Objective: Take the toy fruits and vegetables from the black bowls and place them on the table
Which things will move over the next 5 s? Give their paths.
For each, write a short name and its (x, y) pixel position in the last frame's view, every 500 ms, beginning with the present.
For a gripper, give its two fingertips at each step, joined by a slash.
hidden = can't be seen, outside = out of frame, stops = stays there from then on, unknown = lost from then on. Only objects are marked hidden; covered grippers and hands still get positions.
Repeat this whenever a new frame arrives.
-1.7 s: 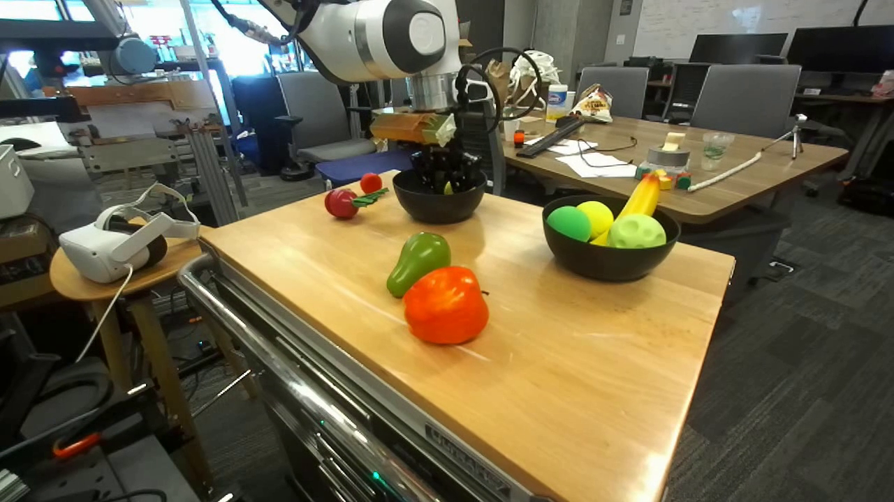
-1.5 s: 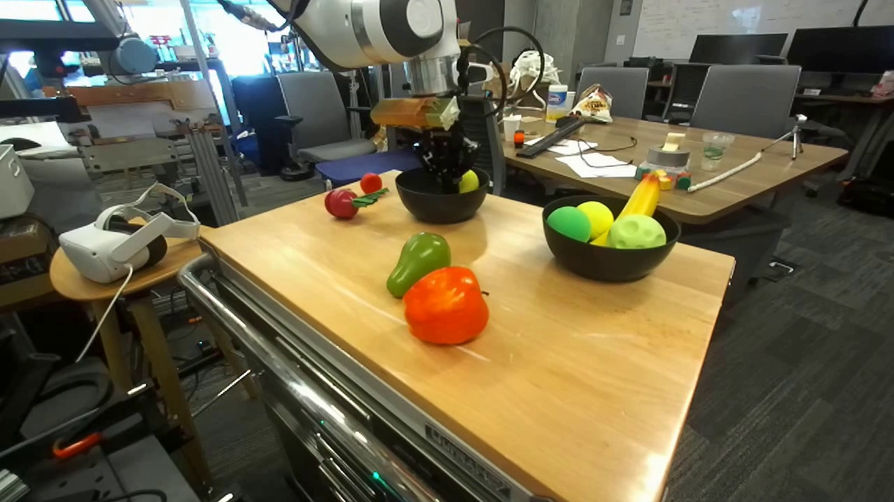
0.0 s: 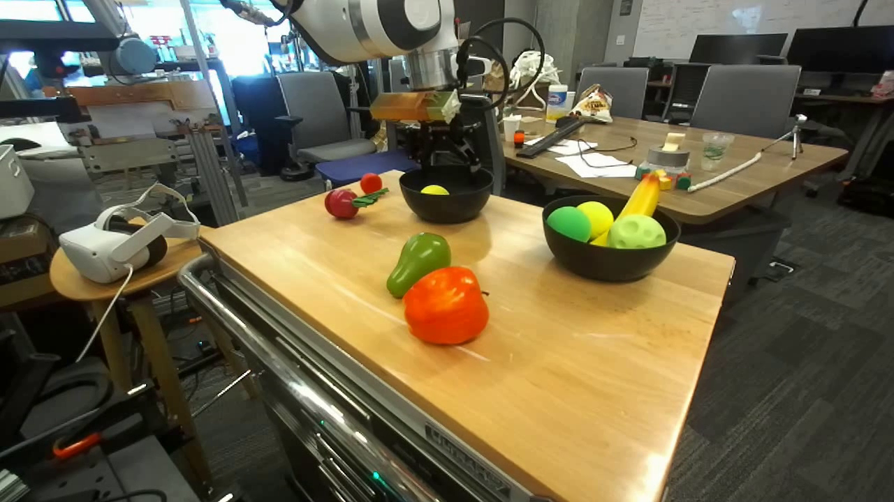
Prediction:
yellow ball: (434, 199) (448, 193) (461, 190) (458, 190) (454, 190) (451, 189) (455, 176) (459, 182) (458, 187) (463, 189) (472, 192)
gripper: (472, 186)/(431, 184) (469, 200)/(429, 197) (459, 206)/(438, 204) (464, 204)/(434, 202) (471, 201)/(432, 197) (470, 209)/(439, 206) (466, 207)/(449, 206) (450, 157)/(449, 157) (435, 130)/(421, 132) (461, 160)/(421, 163) (471, 176)/(426, 178)

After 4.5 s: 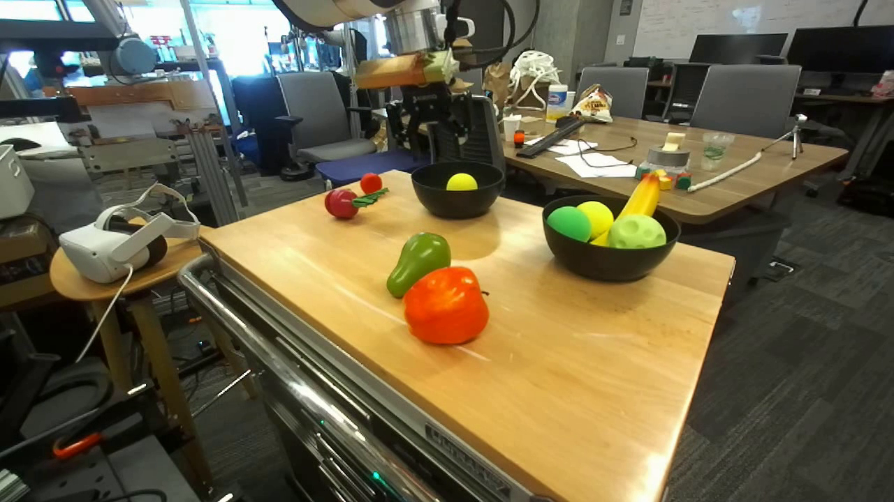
yellow ball: (462, 188) (472, 192) (478, 194) (467, 193) (463, 194) (465, 195) (463, 168) (424, 151) (392, 152) (380, 174) (374, 188)
gripper: (459, 159)/(421, 162) (470, 174)/(426, 176) (482, 188)/(438, 189) (489, 186)/(446, 190) (485, 192)/(447, 196) (480, 197)/(457, 200) (481, 174)/(458, 179) (433, 126)/(411, 131) (409, 156)/(387, 159) (395, 178)/(373, 178) (392, 188)/(364, 188)

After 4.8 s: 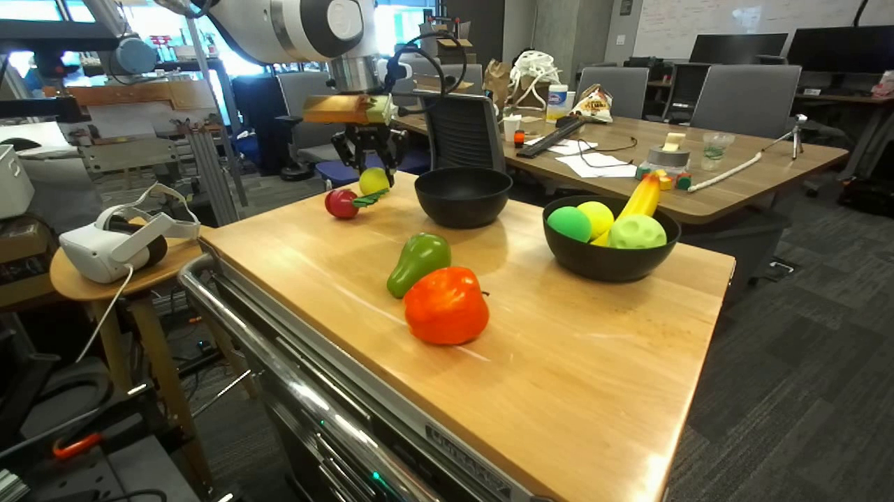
yellow toy banana: (626, 218) (626, 218) (626, 218) (626, 218) (626, 218) (626, 218) (626, 218) (625, 218) (623, 217) (625, 208) (633, 126)
light green dimpled toy fruit: (637, 237) (637, 237) (637, 237) (637, 237) (637, 237) (637, 237) (637, 237) (637, 237) (636, 236) (639, 234) (621, 245)
gripper: (391, 187)/(369, 187) (404, 169)/(362, 170) (507, 75)/(457, 94) (526, 73)/(474, 92) (625, 77)/(563, 96) (710, 121)/(638, 130) (692, 161)/(628, 161) (668, 189)/(622, 187) (649, 199)/(628, 197) (649, 188)/(627, 187) (645, 76)/(620, 83)

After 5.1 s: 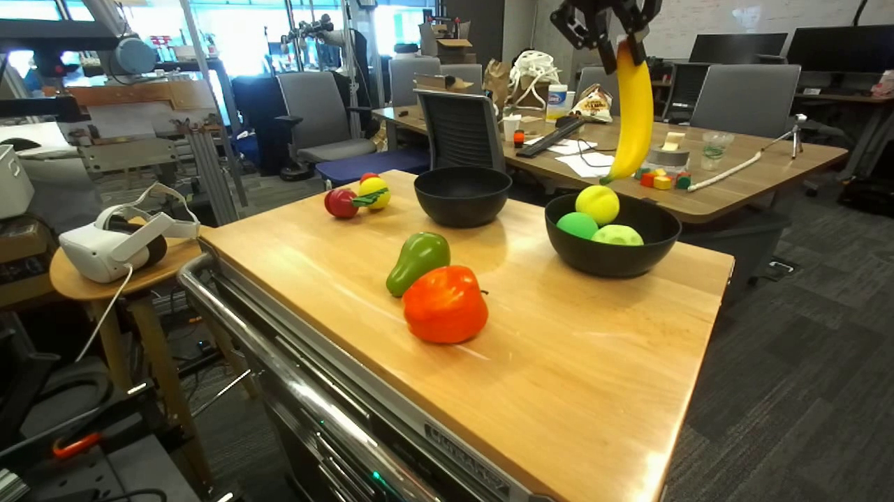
yellow toy banana: (634, 113) (553, 114) (450, 164) (402, 200) (381, 223) (364, 243) (349, 248) (339, 247) stops
yellow ball: (596, 205) (610, 222) stops
gripper: (642, 64)/(617, 73) (567, 52)/(545, 61) (447, 121)/(429, 126) (398, 157)/(380, 161) (368, 185)/(351, 190) (369, 201)/(353, 208) (399, 176)/(361, 196) (469, 130)/(414, 139) (500, 131)/(440, 136) (560, 150)/(503, 154) (631, 157)/(567, 158)

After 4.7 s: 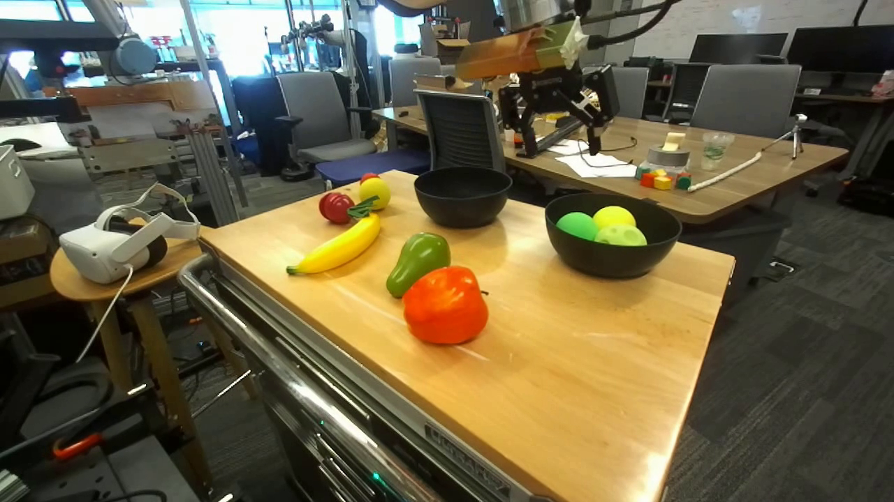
yellow ball: (613, 226) (613, 226) (614, 226) (615, 226) (620, 226) (622, 227) (622, 228) (629, 220) (641, 172) (554, 141) (485, 176)
gripper: (595, 154)/(536, 157) (633, 156)/(569, 158) (629, 204)/(565, 200) (648, 225)/(583, 218) (655, 225)/(589, 218) (653, 219)/(592, 208) (649, 236)/(593, 221) (644, 247)/(611, 236) (670, 176)/(635, 173) (561, 147)/(536, 144) (488, 186)/(472, 179)

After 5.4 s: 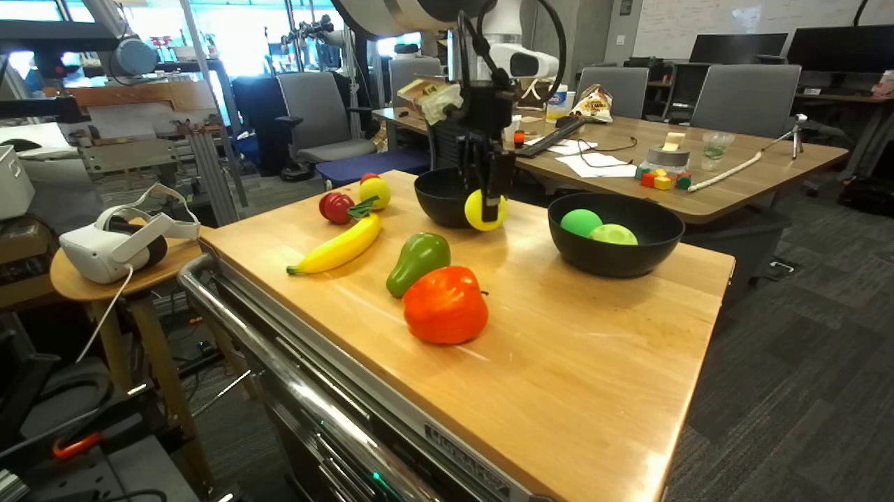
yellow ball: (485, 209) (487, 231) stops
green ball: (581, 229) (581, 229) (581, 229) (581, 229) (582, 229) (582, 229) (583, 229) (585, 230) (587, 230) (580, 223) (542, 195)
light green dimpled toy fruit: (612, 245) (612, 245) (612, 245) (612, 245) (610, 245) (607, 245) (606, 246) (618, 246) (627, 247) stops
gripper: (490, 222)/(476, 211) (499, 226)/(477, 210) (566, 153)/(531, 140) (597, 203)/(565, 180) (608, 215)/(585, 193) (607, 228)/(585, 204) (594, 242)/(576, 222) (611, 236)/(589, 219) (614, 240)/(600, 231) (620, 234)/(607, 226) (634, 154)/(618, 150)

